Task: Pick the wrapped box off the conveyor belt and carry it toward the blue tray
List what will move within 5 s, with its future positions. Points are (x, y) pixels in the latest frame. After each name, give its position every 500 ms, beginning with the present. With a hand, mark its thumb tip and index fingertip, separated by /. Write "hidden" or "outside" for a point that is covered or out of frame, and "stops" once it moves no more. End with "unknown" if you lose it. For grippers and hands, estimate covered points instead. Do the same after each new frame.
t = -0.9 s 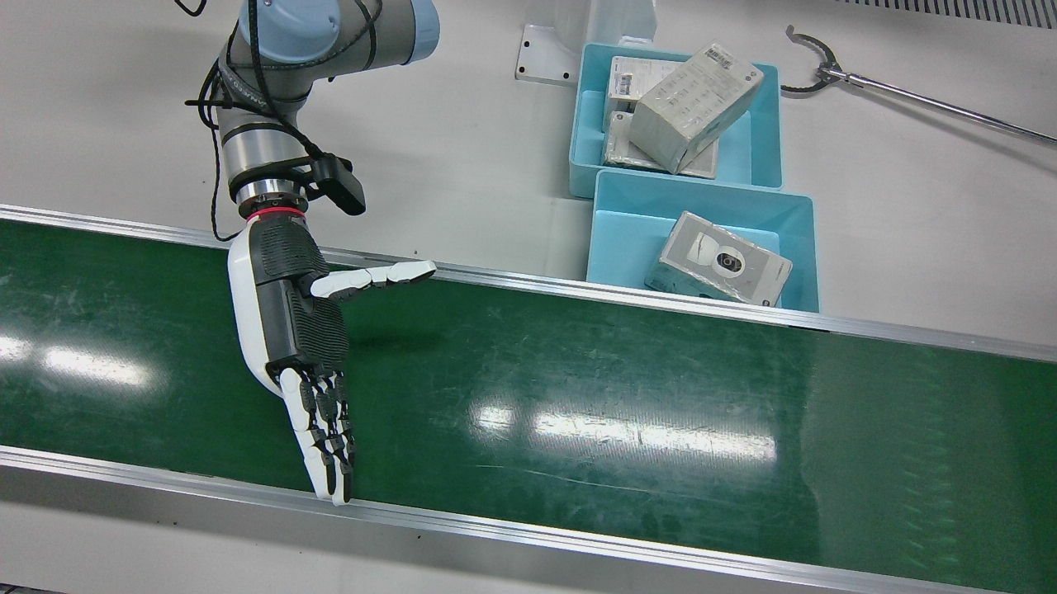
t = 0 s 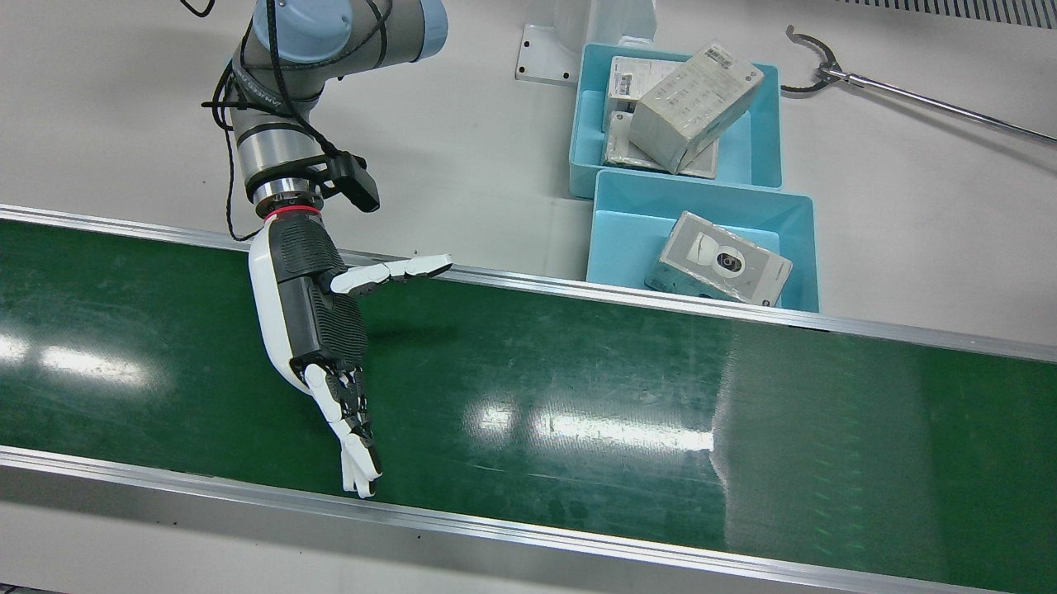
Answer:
plastic-wrapped white box: hidden hidden hidden hidden hidden (1050, 459) (1012, 451) (963, 441) (915, 431) (859, 424) (803, 416)
five-fingered robot hand: (451, 262)/(375, 483) (457, 255)/(393, 478) (463, 247)/(410, 472) (466, 241)/(424, 467) (462, 239)/(419, 469) (457, 238)/(414, 471) (458, 239)/(416, 471) (460, 242)/(419, 471) (462, 244)/(423, 470) (454, 256)/(391, 447) (468, 249)/(411, 449)

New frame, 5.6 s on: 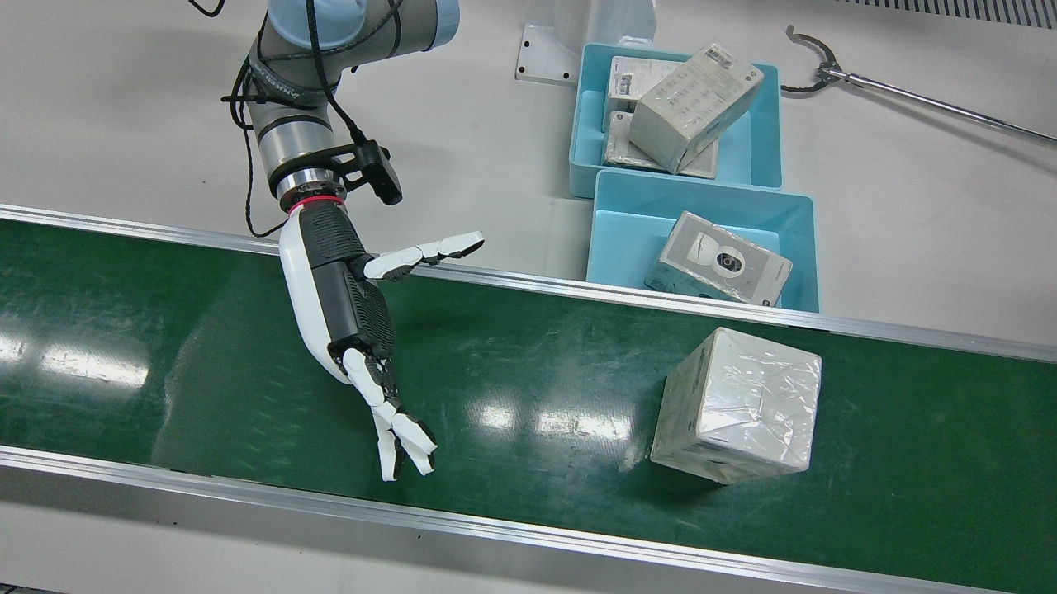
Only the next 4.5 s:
plastic-wrapped white box: (735, 406) (680, 398) (620, 389) (557, 381) (494, 373) (449, 364) (450, 339) (600, 330) (835, 339) (976, 345)
five-fingered robot hand: (484, 241)/(434, 450) (477, 243)/(426, 460) (475, 253)/(424, 463) (478, 267)/(427, 462) (480, 281)/(430, 461) (479, 290)/(432, 458) (462, 247)/(447, 411) (537, 206)/(519, 335) (678, 189)/(624, 261) (763, 178)/(687, 216)

